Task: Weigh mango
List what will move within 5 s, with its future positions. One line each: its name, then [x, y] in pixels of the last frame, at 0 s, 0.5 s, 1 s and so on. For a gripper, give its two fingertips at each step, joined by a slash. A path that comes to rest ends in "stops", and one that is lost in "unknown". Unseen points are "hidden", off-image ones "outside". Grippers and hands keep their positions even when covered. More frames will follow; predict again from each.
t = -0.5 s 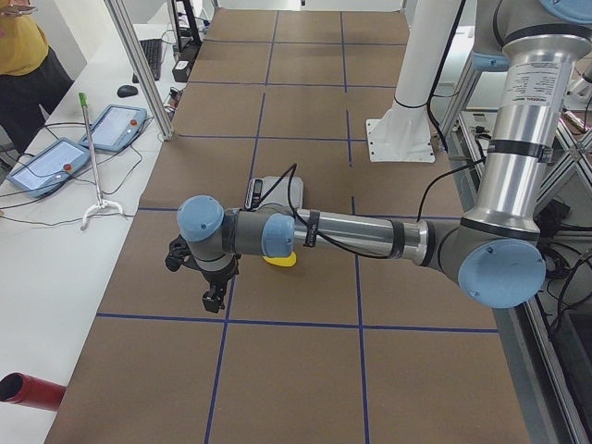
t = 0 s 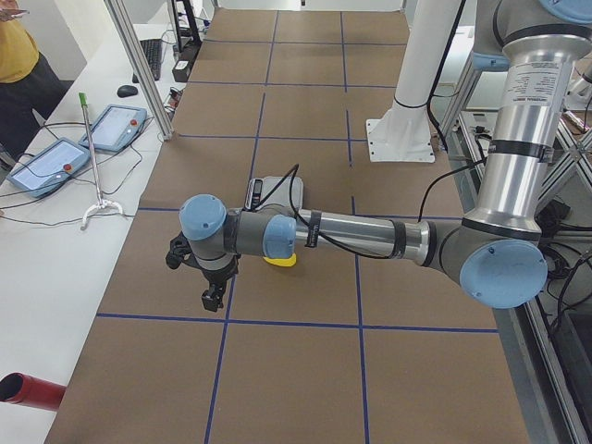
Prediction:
yellow mango: [278, 254] [278, 254] [278, 254] [278, 254] [278, 254] [278, 254] [278, 254] [278, 250] [274, 232] [273, 207] [275, 179]
black robot gripper: [213, 311]/[222, 293] [217, 302]/[226, 285] [223, 290]/[231, 275] [236, 256]/[244, 242] [250, 262]/[256, 248] [260, 266]/[266, 252] [265, 267]/[270, 252] [268, 263]/[273, 247] [266, 243]/[271, 228] [268, 217]/[270, 203] [275, 190]/[272, 177]

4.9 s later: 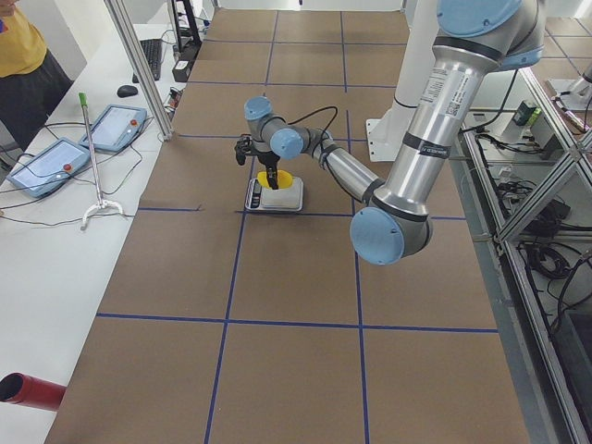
black robot gripper: [275, 190]/[272, 177] [276, 192]/[273, 179] [278, 193]/[275, 180] [267, 196]/[265, 184] [247, 200]/[246, 188] [227, 204]/[227, 192] [214, 287]/[220, 271] [219, 320]/[227, 302] [230, 335]/[237, 317] stops

